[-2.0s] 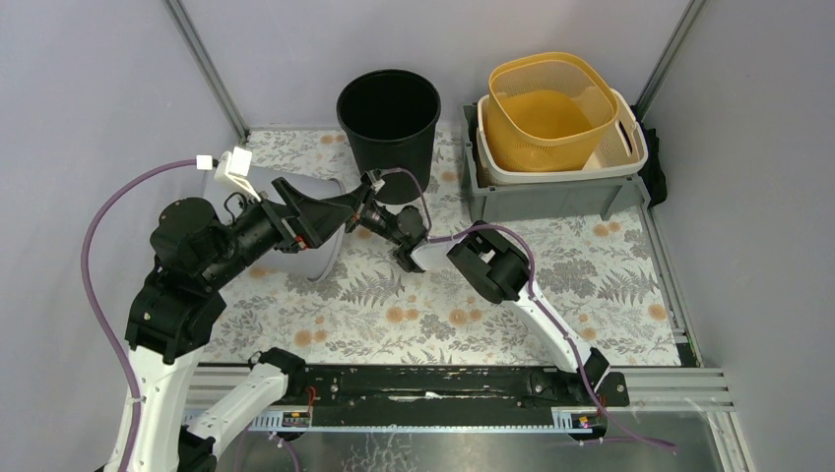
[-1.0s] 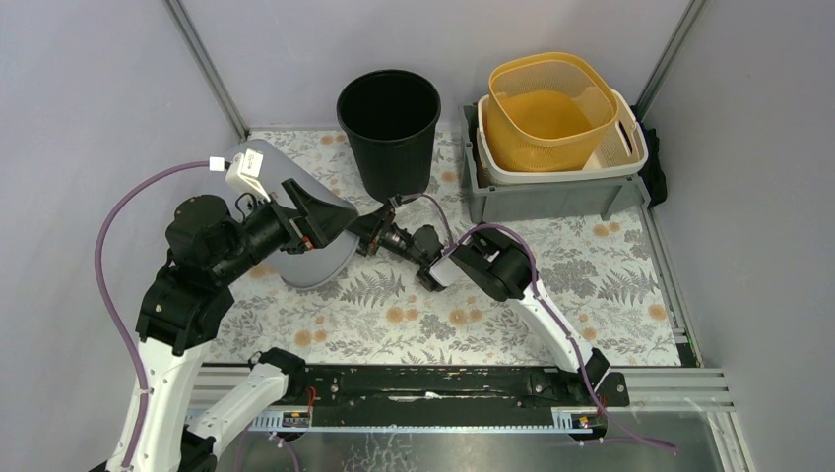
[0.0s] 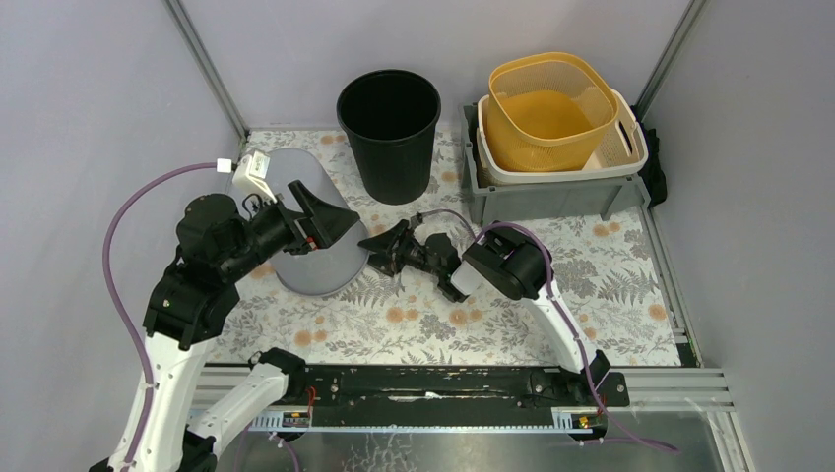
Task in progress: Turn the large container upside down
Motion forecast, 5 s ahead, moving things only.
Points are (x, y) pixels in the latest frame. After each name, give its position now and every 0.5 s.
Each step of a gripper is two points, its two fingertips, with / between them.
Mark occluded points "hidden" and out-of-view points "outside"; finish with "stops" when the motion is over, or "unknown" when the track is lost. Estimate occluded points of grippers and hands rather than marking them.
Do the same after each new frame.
grey plastic bin: (303, 223) (305, 223) (307, 223) (309, 224) (314, 228) (314, 226) (310, 212) (300, 201) (289, 194) (278, 184) (268, 172)
robot's left gripper: (329, 218)/(357, 212) (315, 246)/(349, 236) (309, 275)/(345, 261) (312, 280)/(347, 265) (312, 279)/(346, 261) (317, 275)/(349, 256) (321, 264)/(351, 241) (314, 248)/(344, 224) (307, 235)/(335, 210) (306, 224)/(333, 199) (297, 210)/(322, 183)
robot's right gripper: (359, 242)/(362, 257) (364, 242)/(367, 257) (364, 242)/(368, 257) (368, 248)/(373, 262) (371, 256)/(379, 268) (374, 262)/(382, 270) (384, 269)/(397, 278) (394, 273)/(408, 281) (415, 294)/(433, 300) (434, 314)/(454, 318) (437, 318)/(459, 321)

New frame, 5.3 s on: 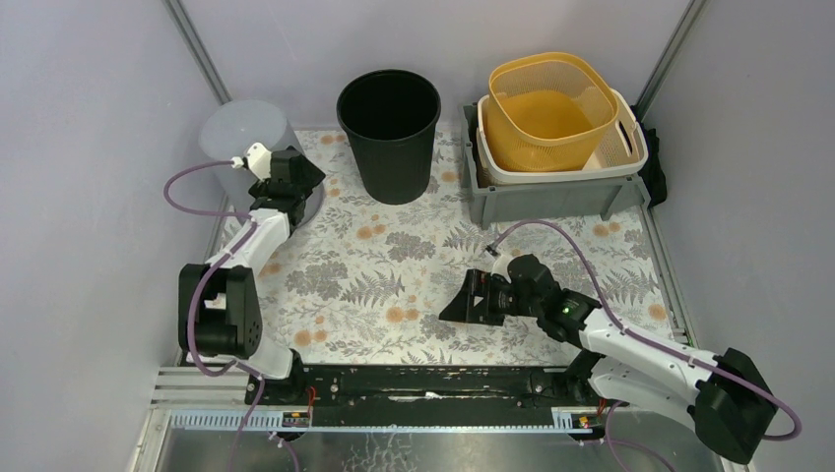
grey plastic bin: (261, 164) (257, 150) (258, 135) (260, 128) stops
black plastic bin: (390, 134) (390, 134) (390, 134) (390, 134) (390, 134) (390, 134) (390, 135) (388, 143) (386, 152) (386, 175) (389, 210)
robot's left gripper: (287, 197)/(310, 170) (285, 176)/(308, 151) (287, 158)/(310, 135) (294, 149)/(317, 128) (316, 162)/(342, 141) (322, 140)/(349, 117) (330, 145)/(356, 121) (328, 144)/(350, 126) (332, 140)/(335, 138) (325, 161)/(329, 159) (332, 192)/(336, 190)
robot's right gripper: (440, 316)/(462, 319) (443, 318)/(465, 321) (444, 319)/(467, 323) (445, 320)/(467, 324) (443, 319)/(465, 323) (446, 324)/(467, 328) (446, 322)/(467, 325) (445, 323)/(466, 328) (444, 323)/(466, 327) (442, 317)/(465, 319) (438, 301)/(462, 297)

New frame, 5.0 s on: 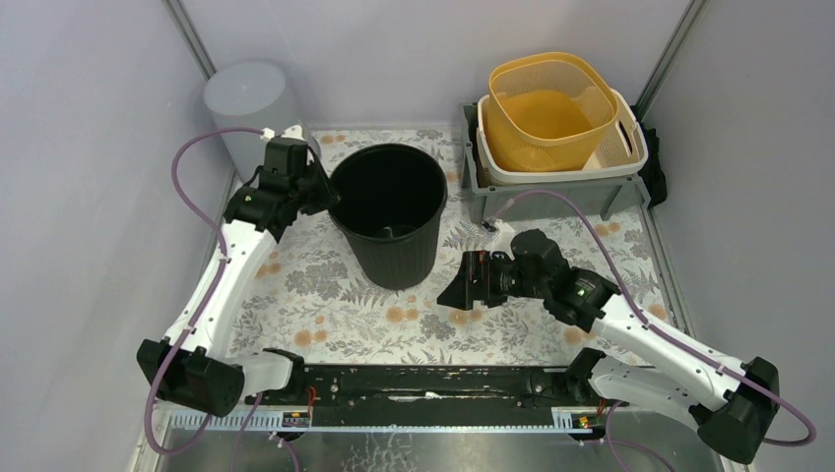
black plastic bin: (389, 213) (400, 220) (411, 227) stops
robot's left gripper: (335, 195)/(339, 193) (353, 207)/(360, 206) (361, 210)/(381, 205) (358, 205)/(391, 198) (329, 196)/(363, 190) (313, 233)/(344, 230) (316, 246)/(343, 241) (325, 234)/(355, 223) (327, 248)/(354, 242) (328, 258)/(352, 253) (312, 249)/(339, 238)
robot's right gripper: (438, 300)/(463, 296) (444, 289)/(468, 283) (440, 284)/(466, 276) (427, 265)/(454, 255) (412, 256)/(438, 244) (397, 251)/(424, 238) (394, 250)/(422, 240) (403, 223)/(434, 224) (415, 209)/(436, 211) (430, 196)/(452, 204) (390, 210)/(426, 214)

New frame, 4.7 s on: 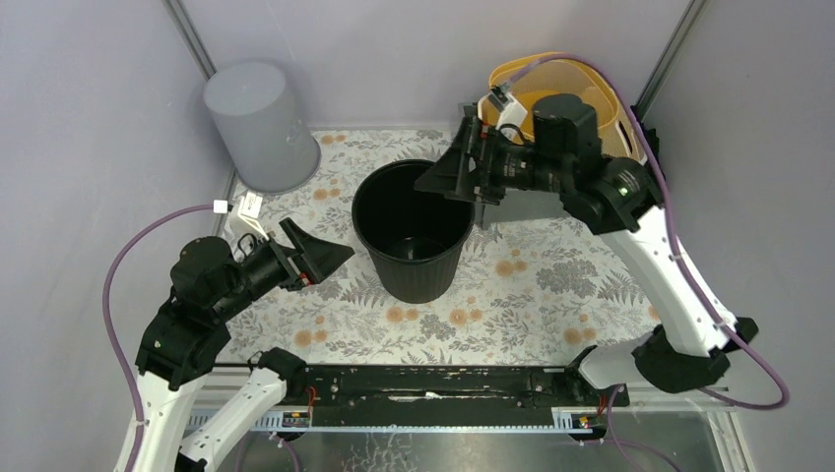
black plastic bin: (414, 228) (414, 228) (414, 228) (414, 228) (423, 227) (436, 228) (445, 231) (415, 241) (397, 237) (376, 241) (343, 240)
robot's left gripper: (328, 255)/(352, 248) (309, 251)/(337, 239) (306, 260)/(333, 248) (304, 267)/(330, 256) (303, 272)/(329, 260) (304, 276)/(330, 264) (303, 280)/(329, 268) (303, 280)/(329, 268) (302, 280)/(328, 268) (296, 279)/(322, 267) (285, 263)/(308, 253)
robot's right gripper: (416, 184)/(444, 193) (370, 228)/(407, 224) (356, 224)/(386, 219) (348, 233)/(374, 226) (366, 246)/(385, 238) (389, 258)/(400, 251) (401, 255)/(404, 253) (384, 248)/(387, 246) (378, 228)/(381, 227) (381, 218)/(383, 219) (366, 215)/(368, 216)

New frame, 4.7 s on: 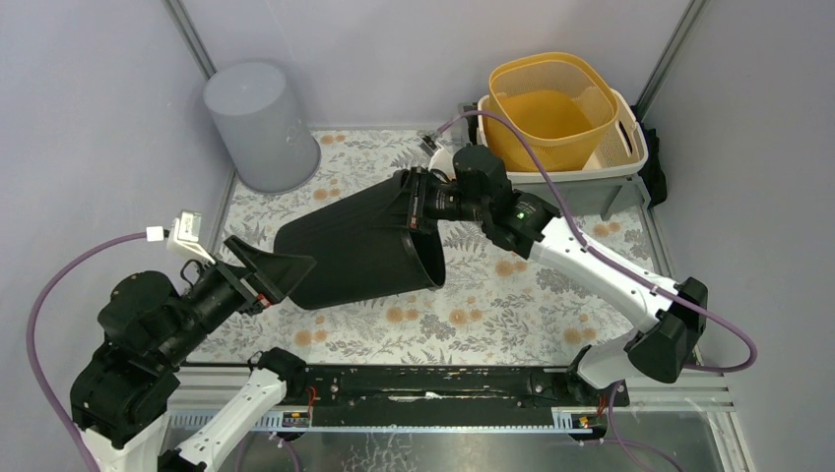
black plastic bin: (364, 245) (324, 235) (299, 232) (286, 216) (278, 198) (279, 192) (285, 191) (294, 193) (301, 196) (305, 200) (309, 205)
robot's right gripper: (372, 221)/(374, 222) (356, 207)/(356, 208) (338, 202)/(338, 204) (335, 191)/(334, 193) (325, 177)/(324, 178) (326, 174)/(324, 176) (341, 192)/(337, 198) (350, 204)/(346, 214) (358, 215)/(355, 227) (363, 222)/(362, 233) (365, 234)/(367, 245)

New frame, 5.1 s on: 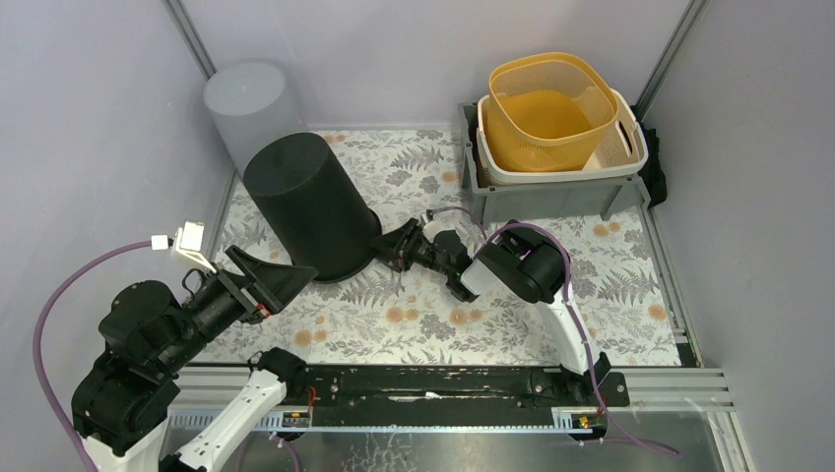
black plastic bin: (311, 206) (313, 206) (316, 206) (320, 206) (333, 204) (345, 202) (352, 200) (362, 184) (369, 167) (372, 147) (374, 134)
robot's left gripper: (292, 278)/(314, 268) (293, 278)/(315, 268) (293, 278)/(315, 268) (294, 278)/(316, 268) (301, 282)/(327, 270) (313, 296)/(347, 281) (336, 266)/(370, 252) (345, 257)/(379, 244) (345, 237)/(378, 222) (329, 219)/(356, 198) (313, 188)/(338, 165)
robot's right gripper: (367, 241)/(370, 252) (371, 253)/(372, 257) (376, 249)/(377, 252) (381, 245)/(383, 249) (392, 245)/(394, 248) (402, 245)/(404, 248) (401, 239)/(405, 246) (402, 236)/(410, 249) (422, 251)/(430, 263) (432, 268)/(443, 279) (437, 271)/(451, 280)

